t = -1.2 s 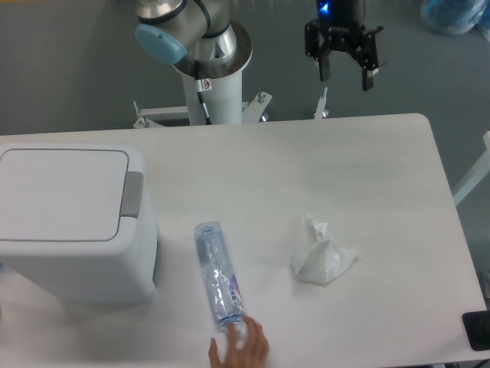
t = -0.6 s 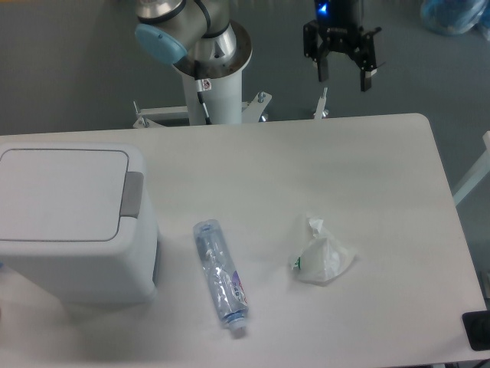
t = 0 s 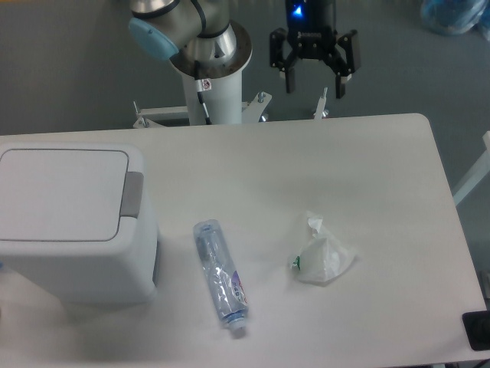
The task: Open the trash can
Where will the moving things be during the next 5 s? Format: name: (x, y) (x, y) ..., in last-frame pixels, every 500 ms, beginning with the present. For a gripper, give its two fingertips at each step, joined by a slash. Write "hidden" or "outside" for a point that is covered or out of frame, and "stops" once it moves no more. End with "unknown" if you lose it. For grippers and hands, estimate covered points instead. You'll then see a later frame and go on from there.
white trash can lid: (60, 195) (60, 195) (60, 195) (60, 195) (60, 195) (60, 195) (60, 195) (60, 195) (29, 183) (4, 174) (4, 177)
gripper: (338, 97)/(292, 92) (311, 110)/(260, 108) (260, 136)/(204, 131) (204, 184)/(145, 173) (186, 197)/(130, 185) (187, 200)/(131, 188) (188, 200)/(131, 188) (190, 205)/(134, 193) (190, 204)/(134, 193) (190, 204)/(134, 192) (218, 185)/(159, 177)

